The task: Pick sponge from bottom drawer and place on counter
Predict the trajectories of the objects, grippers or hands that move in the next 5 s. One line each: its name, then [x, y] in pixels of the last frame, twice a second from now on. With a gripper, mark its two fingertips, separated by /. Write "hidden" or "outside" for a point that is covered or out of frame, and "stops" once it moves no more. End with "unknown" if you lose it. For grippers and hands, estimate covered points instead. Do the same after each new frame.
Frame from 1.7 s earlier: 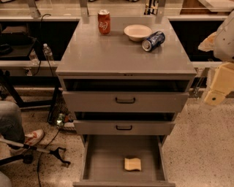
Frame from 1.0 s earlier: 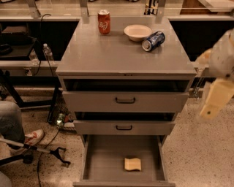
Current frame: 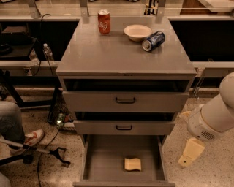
robot gripper with yellow fingers: [179, 166]/[180, 115] [164, 172]/[167, 126] [148, 178]/[155, 136] [137, 181]/[146, 144] [135, 181]/[146, 145] [134, 176]/[145, 144] [132, 174]/[143, 145] [131, 173]/[142, 147] [131, 171]/[141, 146] [133, 172]/[143, 146] [133, 173]/[143, 148]

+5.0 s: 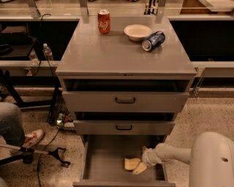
yellow sponge: [133, 164] [133, 164] [133, 164] [132, 164] [132, 164] [132, 164] [133, 163] [133, 162] [133, 157] [133, 153] [135, 150]
robot gripper with yellow fingers: [133, 173]/[143, 148] [132, 174]/[140, 149] [131, 174]/[138, 151] [130, 172]/[135, 155] [129, 171]/[132, 158] [130, 170]/[132, 157] [131, 168]/[132, 156] [132, 167]/[133, 155] [132, 164]/[132, 151] [132, 160]/[133, 146] [134, 157]/[135, 143]

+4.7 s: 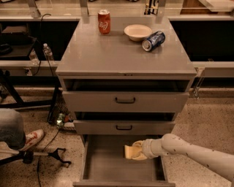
yellow sponge: [133, 152] [136, 150] [139, 147] [142, 142] [145, 138] [149, 132] [157, 122] [165, 111] [166, 105] [167, 96] [164, 79]
robot gripper with yellow fingers: [132, 159]/[133, 144] [135, 157]/[136, 142] [138, 155]/[139, 139] [141, 150]/[142, 134] [143, 146]/[145, 129] [147, 141]/[149, 123] [155, 130]/[158, 113] [161, 120]/[165, 102] [163, 114]/[167, 95] [164, 105]/[167, 86] [161, 88]/[165, 69]

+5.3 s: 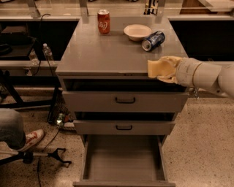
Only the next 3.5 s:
yellow sponge: [161, 69] [155, 58] [149, 47] [144, 47] [141, 48] [137, 49] [136, 52] [136, 52]
robot gripper with yellow fingers: [158, 78]/[161, 58] [153, 67]/[154, 48] [148, 57]/[147, 37] [146, 56]/[141, 37] [144, 56]/[136, 39] [144, 57]/[132, 37] [151, 63]/[127, 29] [153, 63]/[125, 28]

